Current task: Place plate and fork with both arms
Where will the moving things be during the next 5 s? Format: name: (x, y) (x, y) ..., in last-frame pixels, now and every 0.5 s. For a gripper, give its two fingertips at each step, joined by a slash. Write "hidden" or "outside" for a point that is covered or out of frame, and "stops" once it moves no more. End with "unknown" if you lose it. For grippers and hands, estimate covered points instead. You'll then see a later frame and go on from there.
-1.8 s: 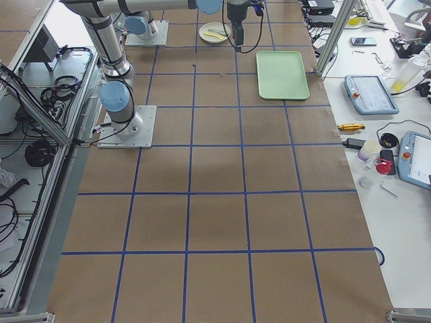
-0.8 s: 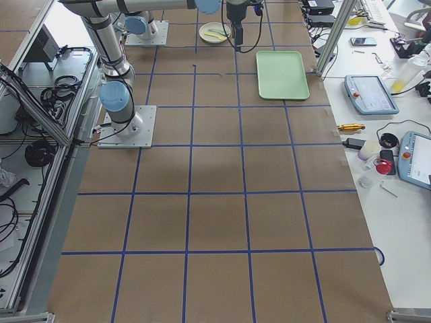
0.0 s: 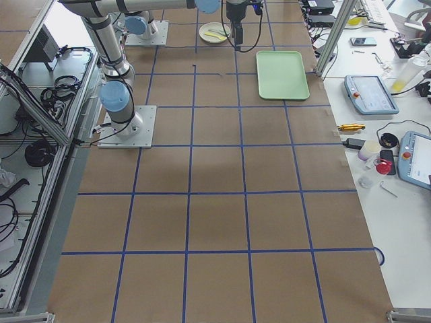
round white plate: (215, 32) (215, 32) (215, 32) (215, 32) (215, 32) (215, 32) (215, 32) (216, 32) (225, 32) (240, 32) (255, 32)
yellow plastic fork: (215, 35) (215, 35) (215, 35) (215, 35) (215, 35) (215, 35) (215, 35) (216, 35) (225, 35) (240, 35) (255, 35)
pale green spoon: (218, 31) (218, 31) (218, 31) (218, 31) (218, 31) (218, 31) (218, 31) (219, 31) (228, 31) (243, 31) (258, 30)
robot's left gripper: outside outside outside outside outside/(224, 7) (218, 12)/(218, 18) (216, 18)/(216, 22) (216, 20)/(216, 22) (218, 20)/(218, 20) (226, 16)/(226, 16) (243, 19)/(243, 19)

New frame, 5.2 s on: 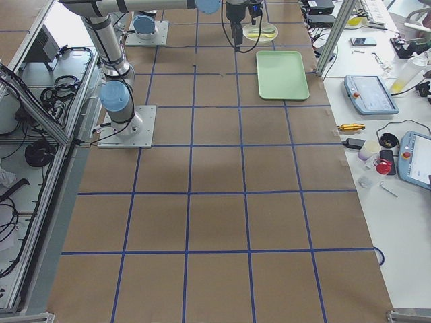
round white plate: (261, 32) (280, 45) (284, 60) (283, 67) stops
yellow plastic fork: (261, 35) (280, 49) (284, 64) (284, 71) stops
pale green spoon: (263, 30) (282, 44) (286, 59) (286, 65) stops
robot's left gripper: (253, 22)/(253, 22) (272, 36)/(273, 36) (277, 50)/(278, 50) (275, 57)/(276, 57) (273, 57)/(275, 58) (267, 39)/(272, 44) (253, 9)/(256, 18) outside/(239, 1) outside stops
robot's right gripper: (234, 39)/(237, 52) (234, 39)/(237, 52) (235, 39)/(237, 52) (234, 39)/(237, 52) (234, 39)/(237, 52) (234, 39)/(237, 52) (234, 39)/(237, 52) (234, 39)/(237, 52) (234, 39)/(237, 52) (235, 42)/(238, 54) (249, 43)/(253, 55)

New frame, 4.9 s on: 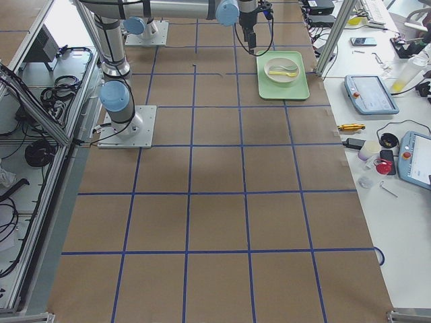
robot's right gripper: (246, 43)/(251, 55) (267, 50)/(269, 62) (278, 60)/(279, 71) (279, 65)/(280, 76) (279, 67)/(279, 75) (277, 68)/(277, 76) (276, 69)/(276, 78) (276, 72)/(276, 79) (277, 72)/(277, 76) (278, 69)/(278, 73) (281, 74)/(282, 77)

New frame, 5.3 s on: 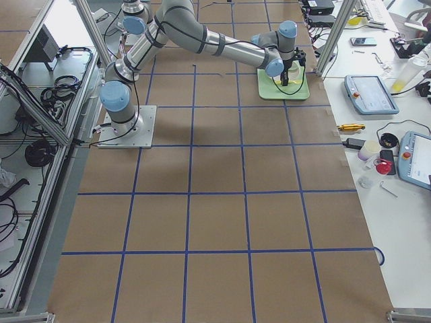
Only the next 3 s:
yellow plastic fork: (288, 81) (285, 90) stops
robot's right gripper: (282, 83)/(282, 86) (278, 90)/(279, 94) (275, 85)/(277, 95) (265, 66)/(268, 78) (240, 47)/(242, 59) (232, 41)/(233, 54) (231, 42)/(232, 54)

